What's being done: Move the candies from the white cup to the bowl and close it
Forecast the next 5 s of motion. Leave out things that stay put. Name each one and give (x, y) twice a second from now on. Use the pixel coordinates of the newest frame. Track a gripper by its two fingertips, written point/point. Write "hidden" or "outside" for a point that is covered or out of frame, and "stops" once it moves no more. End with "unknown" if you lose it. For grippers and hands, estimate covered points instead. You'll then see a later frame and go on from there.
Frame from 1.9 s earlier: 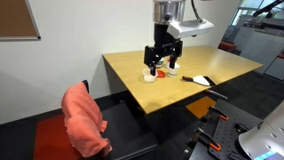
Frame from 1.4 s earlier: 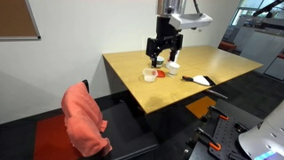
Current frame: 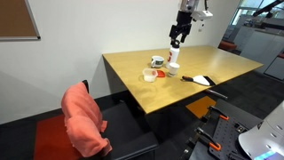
white paper cup: (173, 69) (173, 69) (173, 69) (173, 69) (173, 69) (173, 69) (173, 69) (173, 69) (172, 69) (172, 66) (170, 59)
gripper: (181, 42)/(172, 45) (179, 45)/(170, 47) (183, 51)/(176, 53) (183, 51)/(176, 54) (179, 58)/(172, 61) (176, 63)/(169, 66) (174, 65)/(168, 67) (172, 67)/(166, 69) (169, 68)/(167, 69) (169, 66)/(169, 66) (168, 58)/(168, 58)

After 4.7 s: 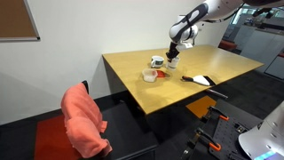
white paper cup: (173, 63) (168, 56) (153, 60) (151, 63) (148, 63) (146, 61) (147, 62) stops
gripper: (170, 62)/(170, 62) (164, 55)/(164, 55) (151, 57)/(151, 57) (150, 59)/(149, 59) (146, 60)/(146, 59) (145, 57)/(145, 56) (146, 59)/(146, 59) (147, 60)/(147, 60) (150, 61)/(150, 61) (149, 62)/(149, 61) (150, 59)/(150, 59)

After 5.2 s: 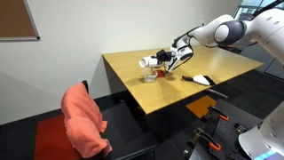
white paper cup: (149, 62) (149, 63) (149, 64) (149, 64) (149, 63) (147, 60) (144, 56) (136, 57) (136, 65) (146, 73) (148, 78)
gripper: (151, 59)/(151, 58) (151, 58)/(151, 58) (151, 60)/(151, 60) (151, 60)/(152, 60) (152, 59)/(152, 59) (150, 56)/(151, 56) (147, 52)/(147, 52) (137, 54)/(137, 54) (136, 64)/(136, 64) (145, 71)/(145, 71) (155, 82)/(155, 82)

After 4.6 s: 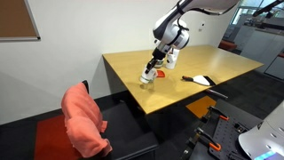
white paper cup: (148, 75) (147, 78) (147, 82) (147, 85) stops
gripper: (147, 73)/(147, 73) (156, 83)/(155, 84) (150, 84)/(150, 85) (145, 84)/(145, 84) (145, 86)/(145, 86) (145, 83)/(144, 88) (147, 72)/(143, 78) (160, 53)/(153, 54) (173, 55)/(167, 53) (173, 58)/(167, 56) (173, 57)/(166, 56)

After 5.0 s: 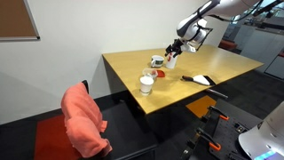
red lid: (158, 74) (158, 74) (158, 74) (158, 74) (158, 74) (158, 74) (159, 74) (159, 74) (159, 73) (158, 73) (155, 66)
gripper: (173, 57)/(166, 56) (172, 62)/(164, 62) (171, 64)/(163, 65) (170, 66)/(162, 67) (170, 68)/(162, 69) (169, 70)/(161, 71) (167, 72)/(162, 72) (166, 72)/(162, 72) (164, 72)/(162, 72) (163, 71)/(161, 71) (160, 64)/(158, 64)

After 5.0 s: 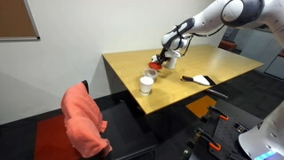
red lid: (155, 66) (154, 62) (155, 61) (156, 61) (156, 62) (155, 64) (154, 66) (154, 69) (153, 70) stops
gripper: (160, 64)/(158, 64) (159, 60)/(157, 60) (160, 58)/(158, 58) (162, 60)/(160, 60) (162, 61)/(160, 60) (161, 63)/(159, 63) (161, 65)/(158, 65) (161, 69)/(158, 68) (159, 70)/(157, 70) stops

